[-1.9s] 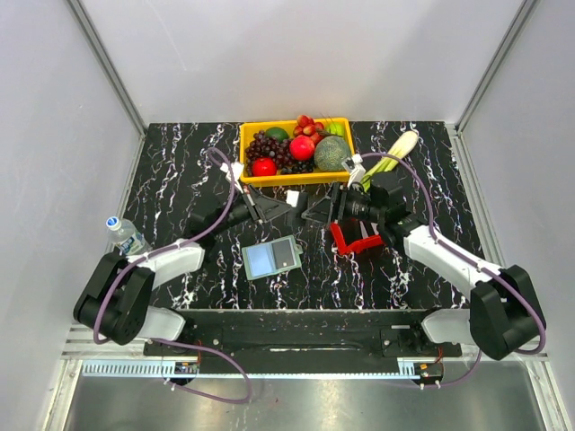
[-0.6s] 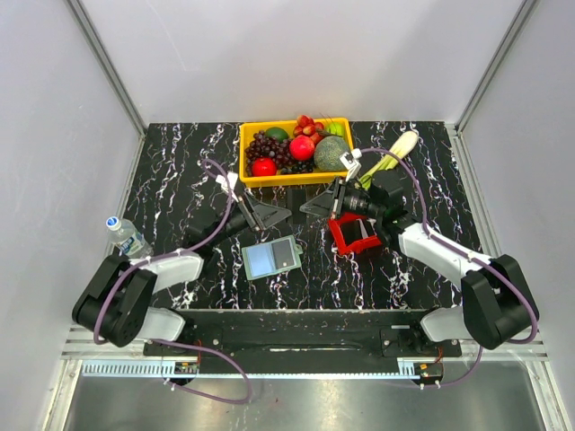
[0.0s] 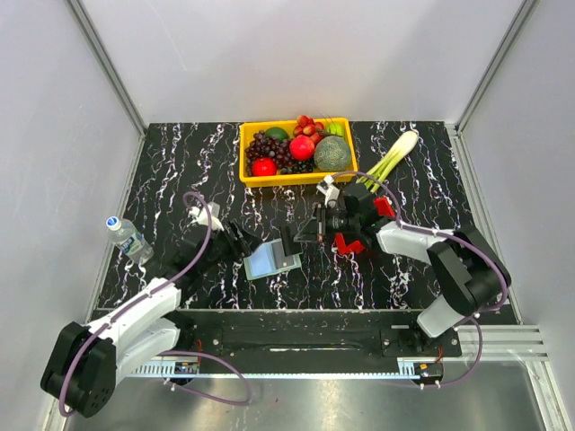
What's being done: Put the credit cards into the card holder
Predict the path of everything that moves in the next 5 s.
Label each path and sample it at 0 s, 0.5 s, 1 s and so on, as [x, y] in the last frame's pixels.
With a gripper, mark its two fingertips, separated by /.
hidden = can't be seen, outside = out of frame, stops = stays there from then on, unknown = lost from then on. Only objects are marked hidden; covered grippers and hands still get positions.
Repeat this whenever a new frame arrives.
pale green card holder: [271, 258] [272, 258] [274, 258] [275, 258] [277, 258] [278, 256] [282, 255] stops
black credit card: [290, 240] [286, 247] [283, 252] [282, 253] [280, 256] [279, 254] [277, 255] stops
robot's left gripper: [245, 244]/[260, 239] [243, 265]/[259, 261] [245, 263]/[255, 260] [248, 262]/[253, 260] [248, 262]/[253, 260] [250, 261]/[251, 261] [255, 261]/[255, 261] stops
robot's right gripper: [295, 239]/[295, 239] [290, 249]/[290, 249] [285, 250]/[285, 250] [285, 251]/[285, 251] [284, 256]/[284, 256] [282, 255]/[282, 255] [280, 254]/[280, 254] [276, 255]/[279, 256] [281, 253]/[287, 254] [280, 256]/[283, 256] [284, 247]/[292, 247]

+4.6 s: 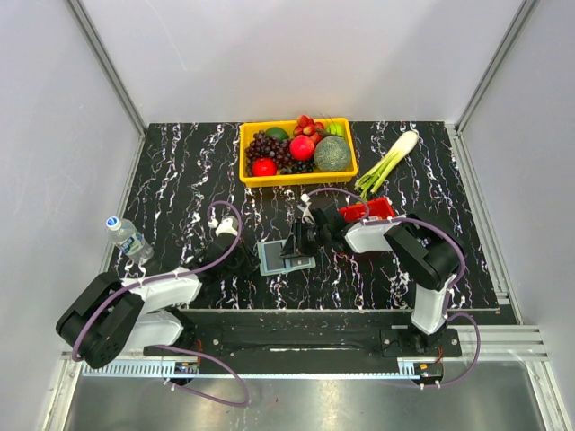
red plastic bin: [367, 221] [366, 224] [365, 226] [365, 228] [366, 228] [366, 227] [367, 229] [367, 230] [363, 231] [358, 226] [357, 225]
silver credit card: hidden hidden hidden [374, 226] [374, 226] [374, 227] [375, 230] [374, 233] [370, 231] [363, 227] [361, 226]
robot's left gripper: [259, 260]/[259, 260] [253, 261]/[261, 259] [256, 231]/[278, 228] [312, 221]/[329, 222] [325, 233]/[341, 234] [333, 237]/[343, 237] [336, 238]/[344, 238] [335, 240]/[343, 240] [333, 247]/[343, 247] [337, 254]/[345, 253] [332, 248]/[339, 248]
robot's right gripper: [280, 256]/[284, 256] [287, 239]/[296, 238] [335, 210]/[346, 212] [358, 212]/[369, 215] [359, 219]/[370, 221] [354, 224]/[358, 225] [349, 220]/[352, 221] [354, 225]/[363, 227] [348, 229]/[351, 230] [342, 227]/[342, 227] [344, 229]/[344, 229]

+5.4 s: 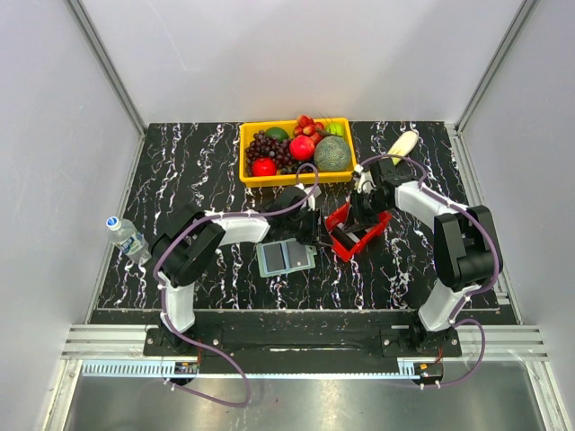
silver credit card: [362, 230] [364, 233] [366, 233] [369, 231] [358, 229] [350, 230] [348, 230] [349, 229] [347, 229] [346, 230] [343, 232]
robot's left gripper: [326, 243]/[332, 242] [323, 237]/[328, 237] [324, 235]/[328, 235] [325, 235]/[328, 235] [328, 234]/[331, 234] [331, 235]/[333, 235] [329, 235]/[331, 235] [318, 232]/[324, 231] [319, 237]/[324, 236] [323, 241]/[327, 240] [323, 241]/[327, 241]
robot's right gripper: [344, 231]/[344, 231] [340, 236]/[340, 236] [344, 229]/[352, 229] [357, 228]/[375, 228] [344, 227]/[357, 229] [339, 225]/[343, 226] [336, 222]/[338, 223] [336, 227]/[347, 230] [339, 226]/[341, 226] [332, 222]/[333, 222] [329, 229]/[331, 229]

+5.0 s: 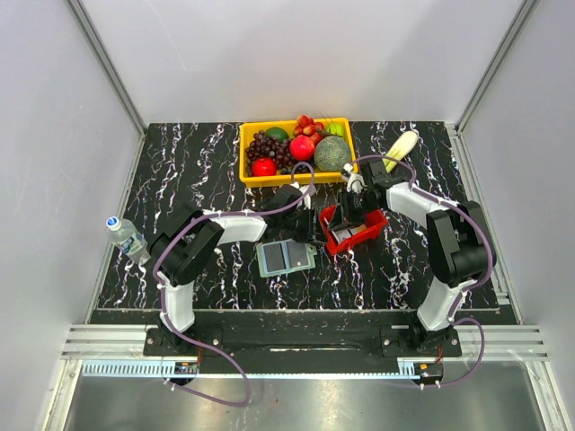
robot's right gripper: [329, 229]/[331, 230] [327, 230]/[329, 231] [327, 230]/[328, 230] [326, 228]/[327, 228] [334, 224]/[334, 224] [333, 222]/[333, 222] [330, 223]/[330, 223] [339, 217]/[339, 217] [340, 215]/[340, 215] [347, 217]/[347, 217] [331, 220]/[331, 220]

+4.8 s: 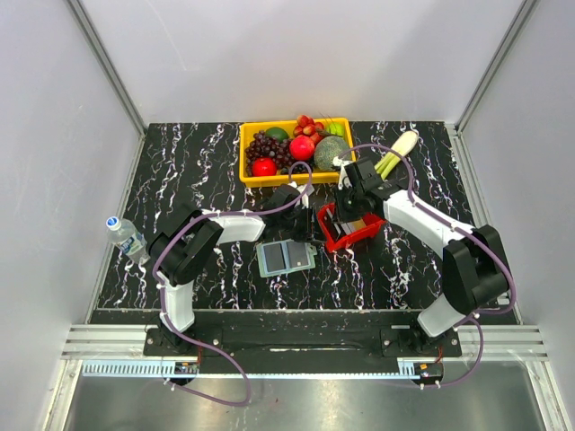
silver credit card: [344, 225] [344, 225] [343, 225] [340, 224] [344, 225] [344, 225] [345, 221] [344, 211] [325, 215] [306, 230] [302, 236]
robot's left gripper: [322, 240]/[326, 239] [322, 240]/[326, 239] [322, 240]/[326, 240] [322, 240]/[326, 240] [322, 240]/[326, 239] [322, 240]/[326, 239] [323, 237]/[327, 237] [320, 220]/[328, 220] [277, 245]/[292, 245] [260, 249]/[282, 246] [267, 253]/[285, 250]
robot's right gripper: [334, 220]/[334, 220] [329, 222]/[329, 222] [339, 216]/[339, 216] [342, 222]/[342, 222] [335, 225]/[335, 225] [331, 230]/[331, 230] [342, 217]/[342, 217] [345, 206]/[345, 206] [319, 224]/[319, 224] [306, 231]/[306, 231] [302, 238]/[302, 238]

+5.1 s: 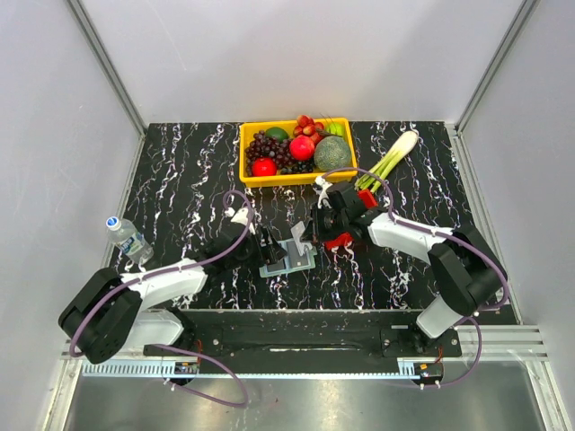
black credit card: [275, 259] [275, 259] [275, 259] [278, 257] [286, 254] [292, 251] hidden hidden hidden hidden hidden
silver credit card: [301, 238] [302, 240] [302, 240] [303, 242] [303, 243] [309, 237] [324, 220] [313, 237] [305, 250] stops
robot's left gripper: [267, 255]/[285, 252] [265, 257]/[283, 253] [264, 259]/[282, 255] [268, 257]/[284, 253] [276, 251]/[289, 248] [293, 248]/[305, 246] [304, 247]/[315, 246] [279, 250]/[294, 248] [275, 256]/[287, 255] [270, 258]/[282, 256] [272, 256]/[280, 255]
robot's right gripper: [302, 239]/[302, 239] [302, 242]/[302, 242] [302, 242]/[302, 242] [303, 244]/[303, 244] [304, 246]/[304, 246] [311, 243]/[311, 243] [327, 222]/[327, 222] [308, 243]/[308, 243] [302, 251]/[302, 251] [300, 253]/[300, 253] [297, 252]/[297, 252]

